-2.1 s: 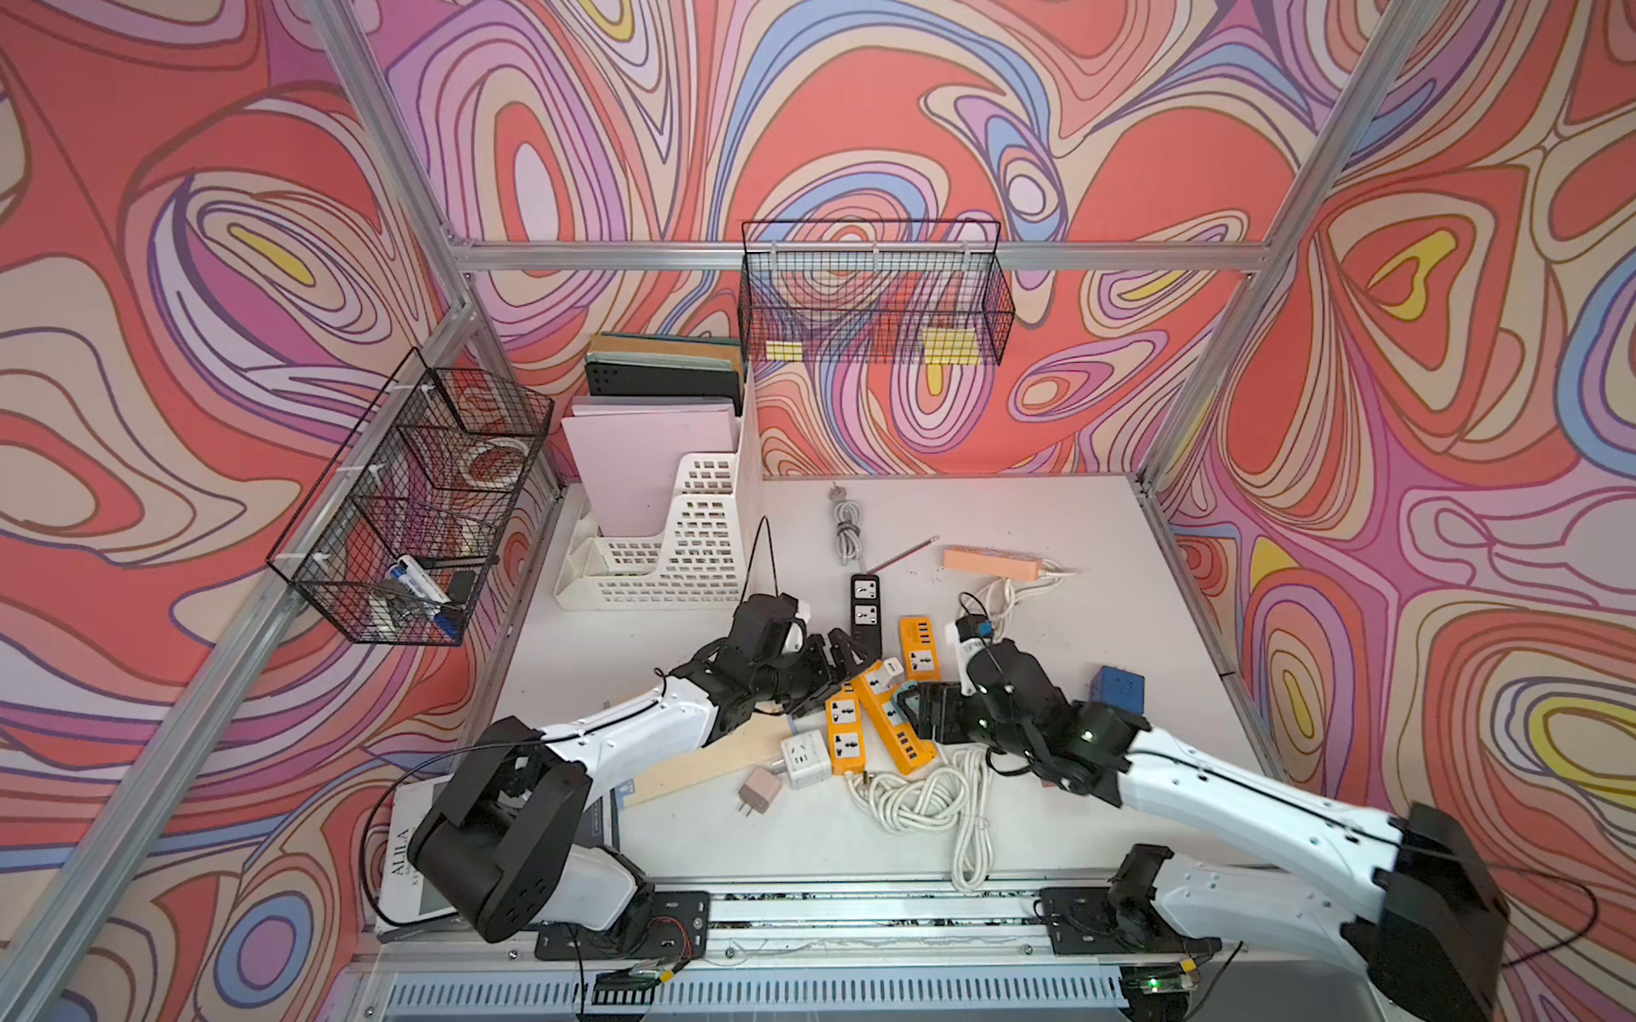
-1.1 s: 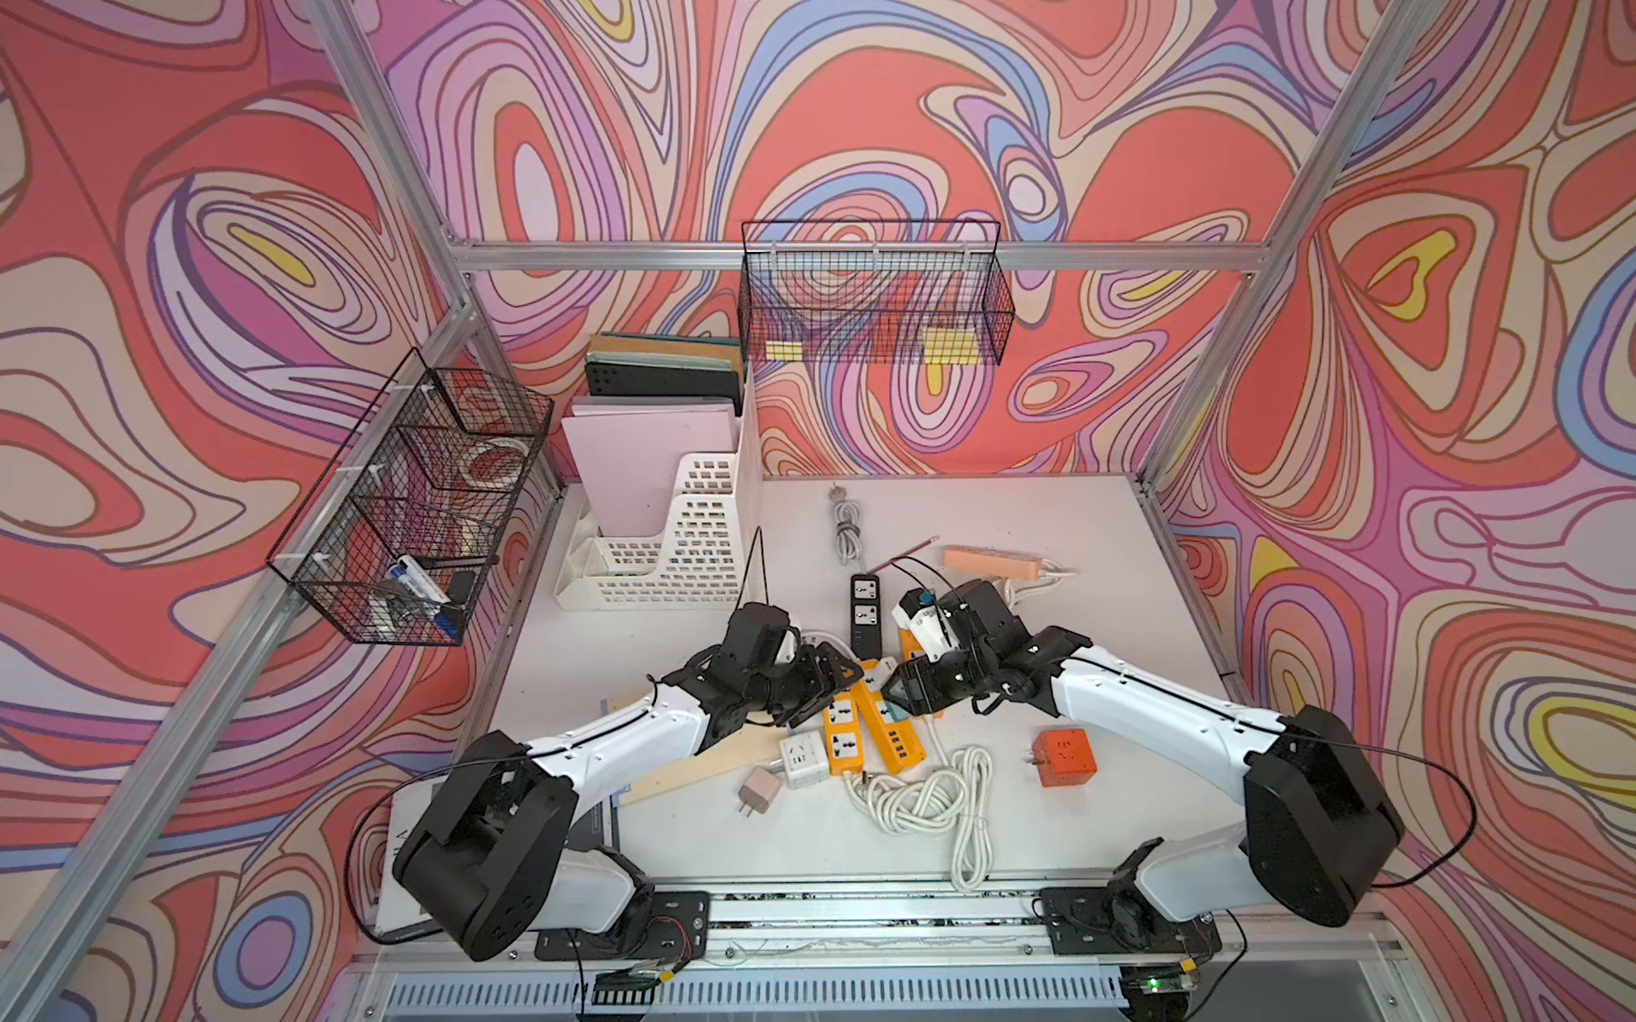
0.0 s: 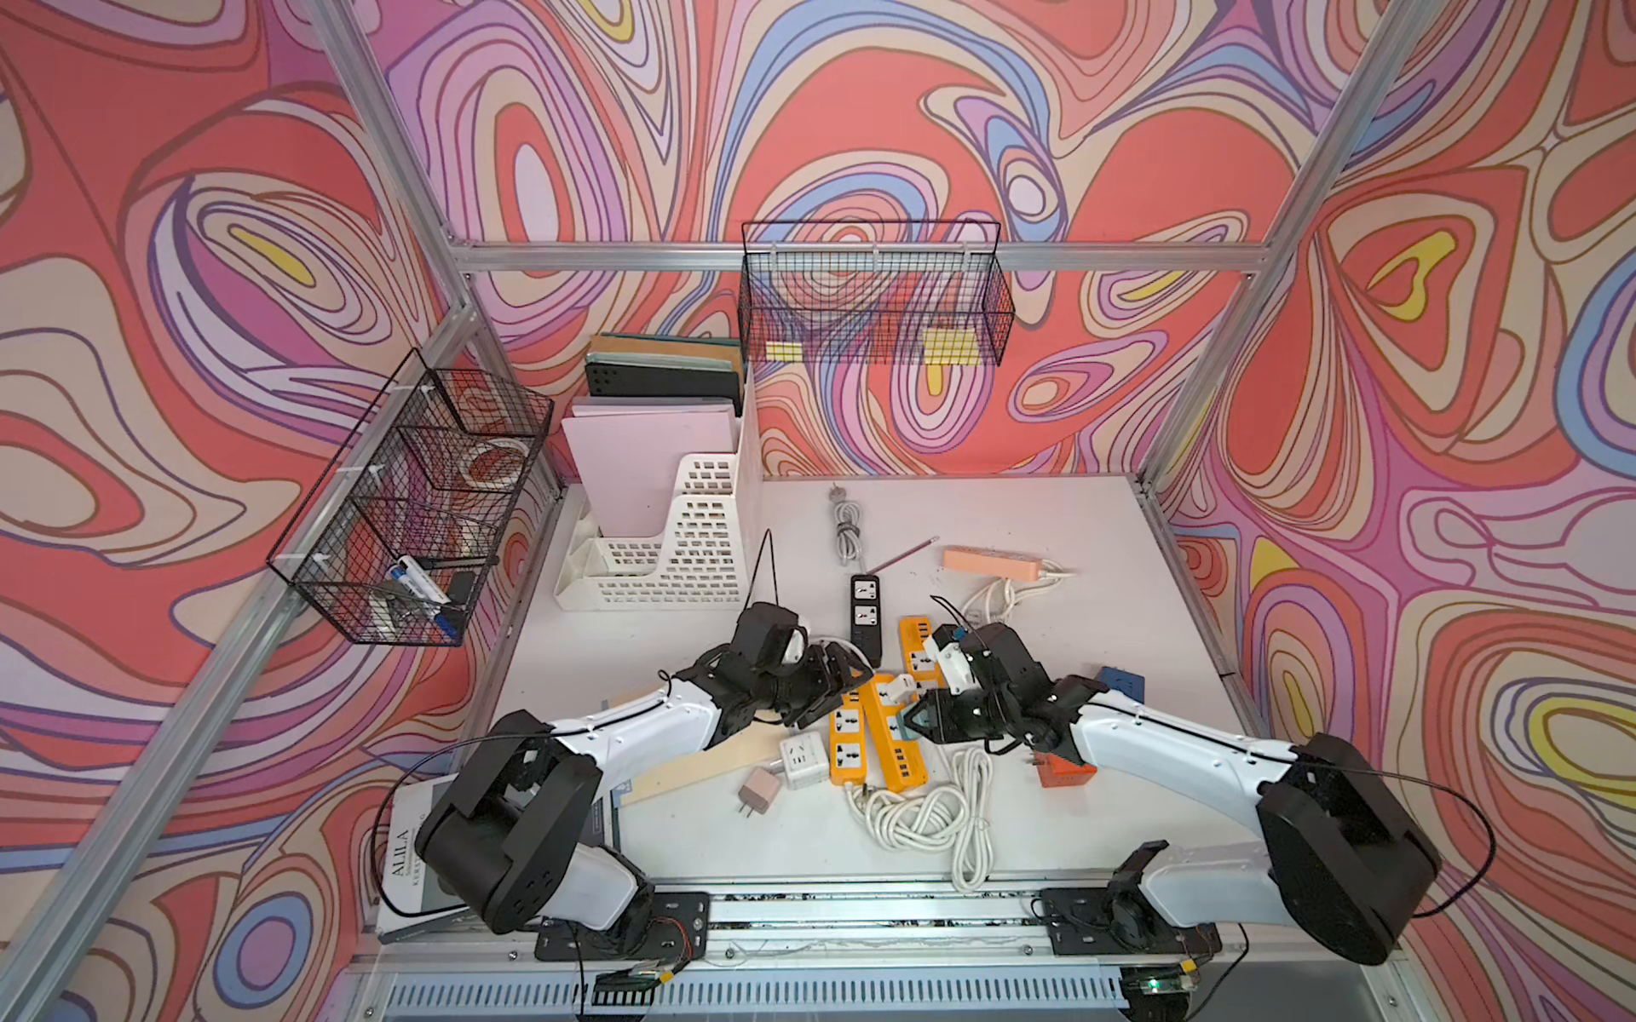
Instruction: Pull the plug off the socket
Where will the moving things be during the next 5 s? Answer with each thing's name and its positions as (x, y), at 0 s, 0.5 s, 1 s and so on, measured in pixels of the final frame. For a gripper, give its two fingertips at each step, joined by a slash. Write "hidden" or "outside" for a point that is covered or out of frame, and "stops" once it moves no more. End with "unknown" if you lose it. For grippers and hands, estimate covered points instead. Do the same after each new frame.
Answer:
teal plug adapter: (907, 726) (892, 723) (892, 723) (896, 723) (915, 690) (983, 700) stops
robot's left gripper: (842, 700)/(872, 674) (858, 712)/(887, 691) (855, 714)/(879, 702) (869, 721)/(886, 714) (867, 724)/(885, 718) (853, 699)/(888, 692) (822, 702)/(855, 694) (811, 685)/(845, 676) (788, 695)/(819, 679) (775, 703)/(806, 686) (778, 709)/(809, 692)
robot's right gripper: (905, 721)/(917, 720) (894, 715)/(904, 719) (897, 716)/(907, 720) (895, 712)/(906, 716) (911, 686)/(922, 689) (996, 695)/(1006, 704) (978, 680)/(996, 696) (988, 630)/(1010, 645) (855, 668)/(889, 676) (869, 678)/(907, 681) (874, 685)/(899, 687)

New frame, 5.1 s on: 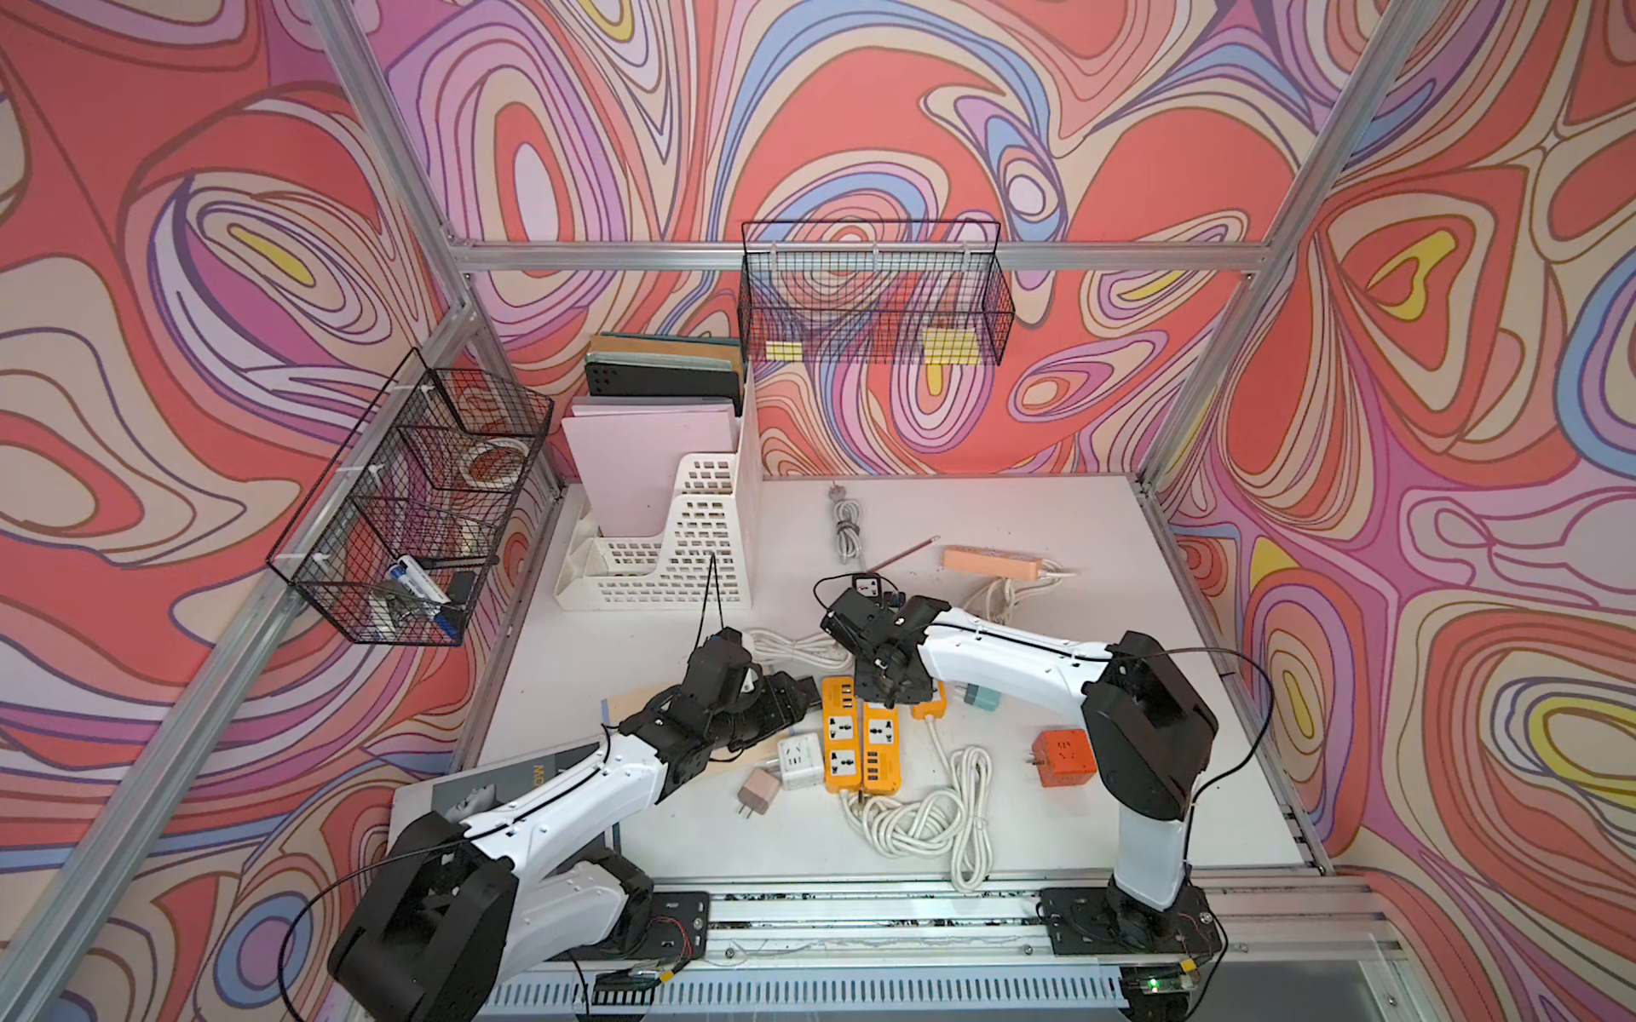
small white plug: hidden hidden (904, 659) (900, 660) (902, 662) hidden hidden (1015, 659) stops
robot's left gripper: (781, 710)/(811, 694) (825, 711)/(850, 693) (874, 705)/(889, 689) (889, 708)/(899, 701) (888, 706)/(902, 700) (873, 714)/(889, 707) (841, 691)/(880, 685) (742, 674)/(798, 672) (707, 684)/(769, 678) (691, 681)/(753, 673) (678, 696)/(746, 687)
robot's right gripper: (879, 687)/(899, 688) (888, 672)/(903, 674) (897, 651)/(910, 655) (893, 656)/(905, 660) (902, 655)/(915, 659) (929, 655)/(941, 660) (978, 655)/(989, 662) (1022, 649)/(1030, 658) (1020, 633)/(1029, 645) (1026, 618)/(1042, 637) (1095, 583)/(1155, 609)

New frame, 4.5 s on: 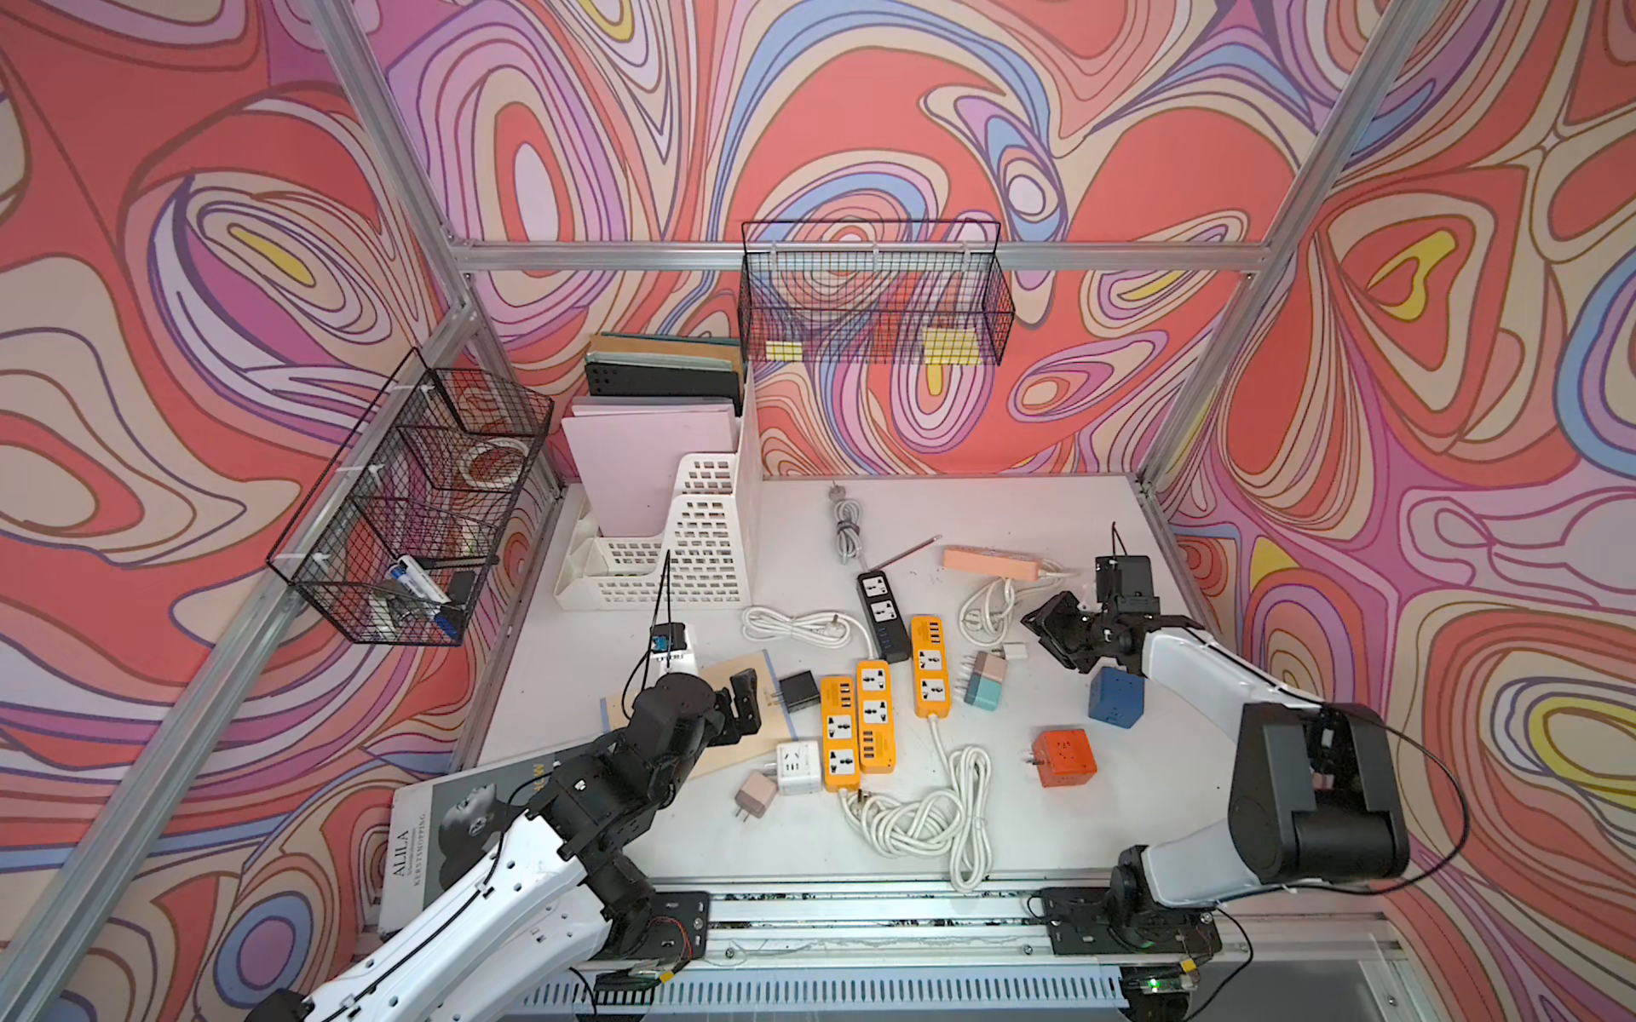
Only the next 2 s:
robot's left gripper: (691, 681)/(753, 673) (679, 696)/(746, 688) (654, 673)/(726, 664) (642, 648)/(706, 651) (626, 623)/(688, 621)
robot's right gripper: (1024, 620)/(1040, 639) (1093, 580)/(1148, 607) (1052, 635)/(1112, 647) (1030, 589)/(1086, 591) (1031, 588)/(1087, 591)

